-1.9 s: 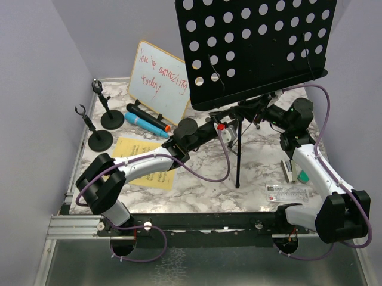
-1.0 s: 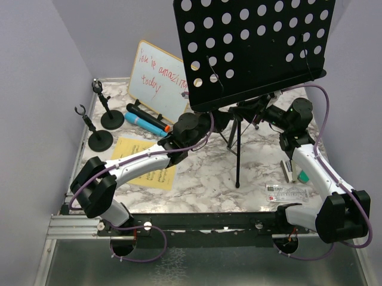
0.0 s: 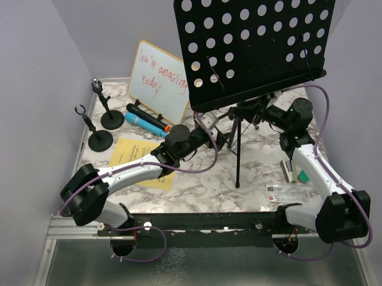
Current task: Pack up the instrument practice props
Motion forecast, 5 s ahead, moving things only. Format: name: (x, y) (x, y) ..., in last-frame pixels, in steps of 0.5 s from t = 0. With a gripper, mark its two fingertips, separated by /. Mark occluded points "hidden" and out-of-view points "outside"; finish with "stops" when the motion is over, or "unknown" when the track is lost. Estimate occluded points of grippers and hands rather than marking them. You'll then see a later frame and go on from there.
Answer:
robot's left gripper: (217, 118)/(231, 132) (226, 108)/(235, 123) (232, 111)/(235, 117) (229, 112)/(233, 116) (219, 116)/(224, 114) (212, 113)/(224, 113) (214, 89)/(226, 100) (231, 80)/(238, 94) (241, 80)/(243, 92) (244, 82)/(246, 92) (243, 86)/(247, 96)

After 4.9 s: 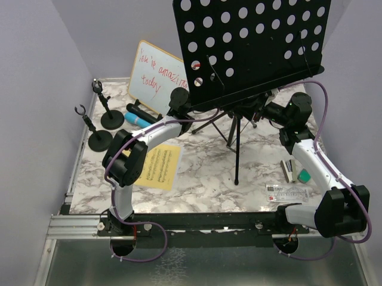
black perforated music stand: (248, 60) (248, 60) (248, 60) (248, 60) (248, 60) (249, 60) (246, 60) (238, 61) (231, 63) (231, 66) (230, 66)
robot's left gripper: (243, 85)/(247, 96) (242, 80)/(246, 91) (245, 85)/(246, 88) (244, 85)/(246, 88) (245, 85)/(246, 88) (246, 85)/(247, 88) (249, 88)/(250, 90) (242, 91)/(243, 93) (232, 92)/(234, 95) (235, 95)/(237, 98) (235, 95)/(236, 97)
robot's right gripper: (233, 107)/(234, 104) (233, 107)/(234, 104) (233, 107)/(236, 102) (235, 128)/(248, 119) (232, 145)/(239, 141) (235, 142)/(236, 141) (236, 137)/(238, 136) (233, 136)/(235, 135) (226, 135)/(227, 133) (222, 132)/(234, 120) (215, 129)/(227, 117)

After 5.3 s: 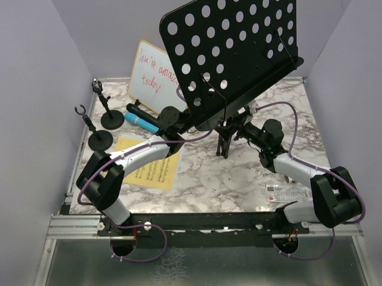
black perforated music stand: (230, 66) (234, 61) (241, 72) (244, 98) (242, 118) (244, 120) (246, 124) stops
robot's left gripper: (234, 94)/(236, 96) (236, 93)/(238, 95) (243, 103)/(245, 104) (243, 121)/(245, 121) (241, 134)/(243, 133) (242, 133)/(244, 132) (240, 134)/(245, 131) (222, 136)/(229, 133) (190, 134)/(203, 132) (150, 130)/(171, 127) (112, 124)/(138, 122)
robot's right gripper: (214, 127)/(223, 118) (218, 131)/(224, 125) (223, 146)/(229, 143) (226, 162)/(231, 162) (229, 169)/(235, 172) (230, 168)/(236, 170) (233, 166)/(239, 169) (232, 165)/(239, 169) (232, 161)/(243, 167) (241, 153)/(257, 161) (279, 132)/(300, 140)

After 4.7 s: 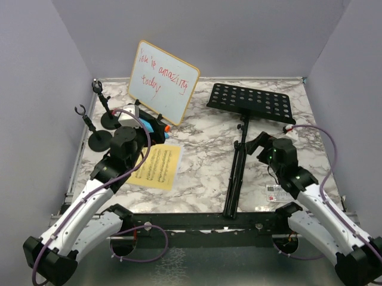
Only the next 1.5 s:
robot's left gripper: (142, 127)/(163, 126) (102, 128)/(128, 126) (85, 142)/(110, 137) (88, 141)/(112, 136)
robot's right gripper: (249, 142)/(266, 150) (291, 133)/(314, 141) (301, 142)/(326, 150) (303, 143)/(328, 151)

